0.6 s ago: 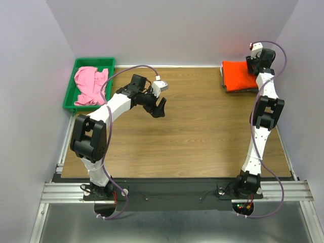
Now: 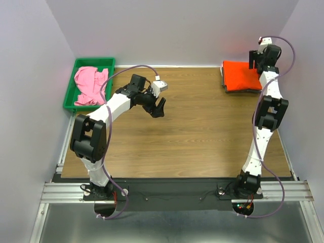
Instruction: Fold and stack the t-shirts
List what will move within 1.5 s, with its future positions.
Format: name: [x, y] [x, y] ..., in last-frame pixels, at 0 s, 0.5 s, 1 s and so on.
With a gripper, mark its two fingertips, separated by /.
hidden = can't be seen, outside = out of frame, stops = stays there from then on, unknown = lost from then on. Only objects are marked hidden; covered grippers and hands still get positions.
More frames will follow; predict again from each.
robot's left gripper: [156, 107]/[164, 115] [150, 99]/[158, 107] [137, 99]/[148, 106] [127, 110]/[139, 118]
robot's right gripper: [252, 62]/[266, 60] [247, 55]/[263, 54] [230, 104]/[243, 106] [231, 114]/[246, 114]

